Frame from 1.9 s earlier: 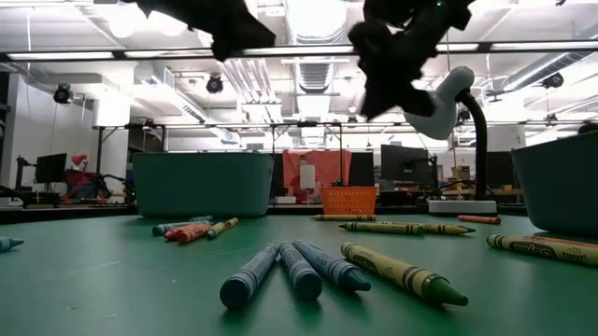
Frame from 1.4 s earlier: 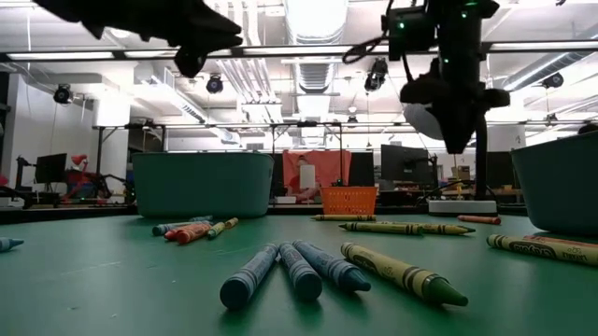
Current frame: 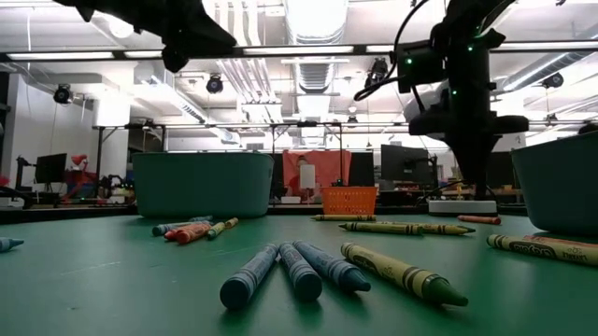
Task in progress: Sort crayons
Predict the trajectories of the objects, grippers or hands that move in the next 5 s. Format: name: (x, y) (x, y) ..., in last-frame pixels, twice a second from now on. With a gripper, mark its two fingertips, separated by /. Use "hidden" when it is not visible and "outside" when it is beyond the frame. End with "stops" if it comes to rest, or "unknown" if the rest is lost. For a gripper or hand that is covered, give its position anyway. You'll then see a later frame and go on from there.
orange crayon: (479, 219) (479, 219) (479, 219) (480, 219) (477, 215) (452, 196) (378, 159) (287, 118) (257, 125) (238, 133) hidden
robot's left gripper: (232, 51)/(234, 45) (231, 51)/(231, 42) (233, 54)/(233, 47) (236, 50)/(236, 43) (236, 51)/(236, 44) (236, 51)/(236, 44) (237, 52)/(238, 46) (240, 30)/(241, 24) (236, 14)/(237, 6) outside outside
robot's right gripper: (471, 180)/(471, 180) (470, 179)/(470, 179) (461, 183)/(463, 183) (467, 223)/(476, 219) (476, 237)/(476, 236) (437, 194)/(437, 194) (362, 166)/(362, 166) (284, 110)/(284, 110) (254, 111)/(254, 111) (237, 115)/(237, 115) (237, 124)/(244, 129)

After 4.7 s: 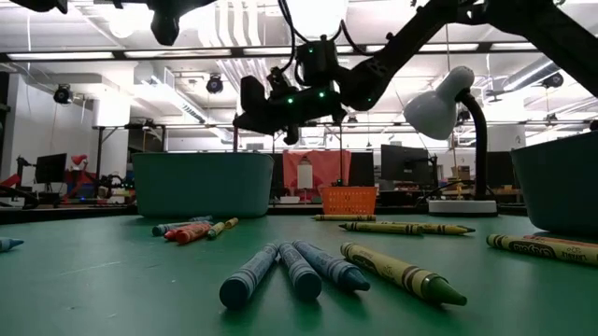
blue crayon: (200, 220) (200, 220) (200, 220) (200, 220) (200, 220) (200, 220) (200, 220) (205, 195) (212, 164) (249, 54) (259, 36)
robot's left gripper: outside outside (219, 36)/(220, 27) (203, 123)/(207, 117) (192, 177)/(198, 174) (200, 195)/(213, 193) (193, 222)/(207, 223) (197, 225)/(198, 226) (214, 166)/(214, 166) (252, 39)/(252, 39) (261, 42)/(261, 42)
robot's right gripper: (237, 121)/(239, 122) (238, 120)/(248, 126) (284, 90)/(292, 98) (343, 64)/(347, 76) (348, 80)/(353, 89) (351, 99)/(355, 105) (347, 100)/(351, 106) (344, 104)/(349, 109) (326, 115)/(331, 121) (276, 39)/(279, 53) (253, 16)/(256, 31)

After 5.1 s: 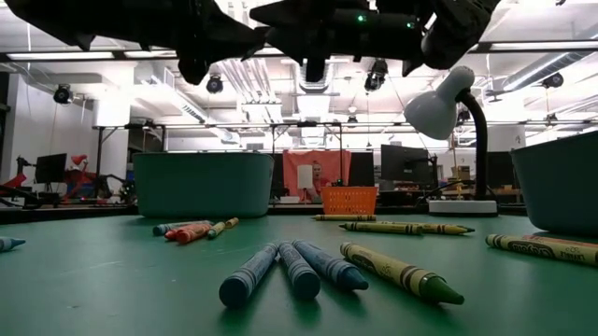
blue crayon: (260, 36) (265, 50) (332, 133) (345, 173) hidden hidden hidden hidden hidden hidden hidden
green crayon: (181, 226) (181, 226) (181, 226) (181, 226) (181, 226) (181, 226) (181, 226) (181, 226) (175, 226) (161, 227) (157, 226)
robot's left gripper: (261, 41)/(261, 41) (256, 42)/(256, 36) (217, 48)/(221, 38) (211, 44)/(214, 32) (213, 49)/(216, 38) (216, 73)/(220, 61) (209, 156)/(218, 145) (192, 198)/(202, 195) (183, 210)/(191, 211) (176, 224)/(184, 227) (165, 229)/(171, 232)
robot's right gripper: (253, 16)/(256, 30) (255, 37)/(255, 37) (338, 140)/(339, 139) (341, 168)/(341, 168) (338, 169)/(345, 168) (323, 124)/(334, 126) (313, 85)/(320, 90) (312, 78)/(319, 83) stops

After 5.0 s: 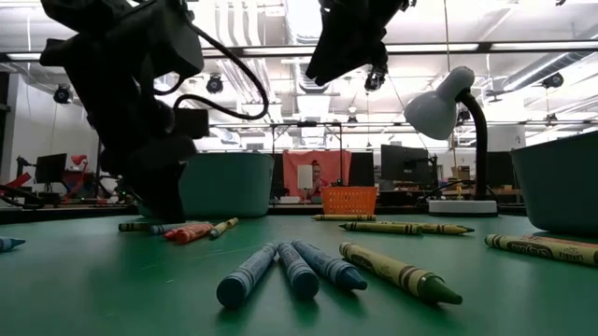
green crayon: (157, 226) (149, 221) (55, 131) hidden hidden hidden hidden hidden hidden (397, 50) (570, 83)
robot's left gripper: (165, 229)/(171, 232) (161, 221)/(161, 221) (88, 129)/(88, 129) outside outside outside outside outside outside (251, 3)/outside outside
robot's right gripper: (311, 77)/(318, 83) (315, 84)/(322, 89) (317, 95)/(323, 100) (313, 92)/(319, 97) (305, 87)/(311, 92) outside/(262, 0) outside outside outside (346, 46)/(346, 46) (585, 123)/(585, 125)

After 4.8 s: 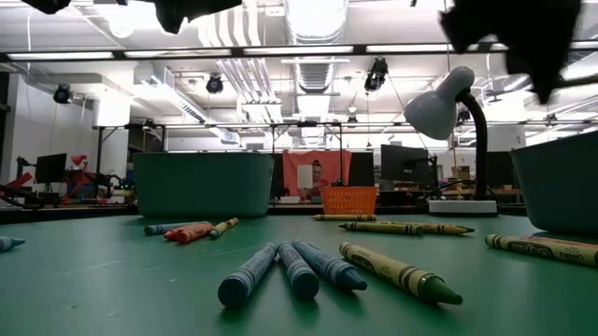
robot's left gripper: outside (239, 8)/outside (228, 54)/(231, 41) (188, 125)/(191, 119) (177, 166)/(183, 163) (174, 190)/(182, 191) (164, 219)/(170, 224) (161, 229)/(168, 233) (159, 231)/(159, 231) (194, 121)/(194, 121) outside
robot's right gripper: (547, 99)/(547, 100) (579, 127)/(576, 132) (390, 56)/(389, 65) (385, 77)/(379, 80) (399, 83)/(393, 86) (387, 58)/(383, 62) (386, 56)/(382, 61) (386, 57)/(382, 61) (379, 52)/(377, 56) (362, 5)/(359, 11) outside

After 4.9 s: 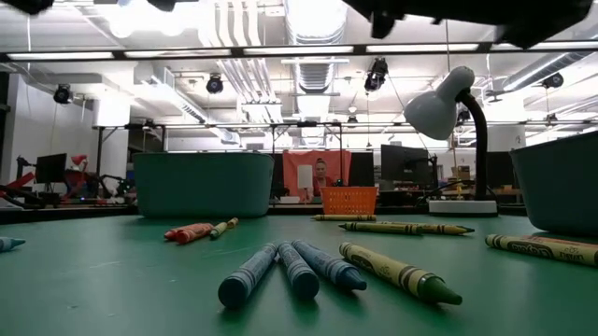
robot's left gripper: outside outside outside outside (220, 18)/(224, 8) (219, 32)/(225, 23) (220, 35)/(226, 27) (233, 63)/(240, 53) (225, 141)/(237, 140) (232, 190)/(247, 192) (229, 204)/(244, 204)
robot's right gripper: outside outside outside outside (271, 33)/(272, 33) (345, 154)/(345, 154) (337, 169)/(344, 168) (322, 129)/(332, 131) (317, 81)/(326, 85) (324, 85)/(331, 88) (324, 85)/(332, 89)

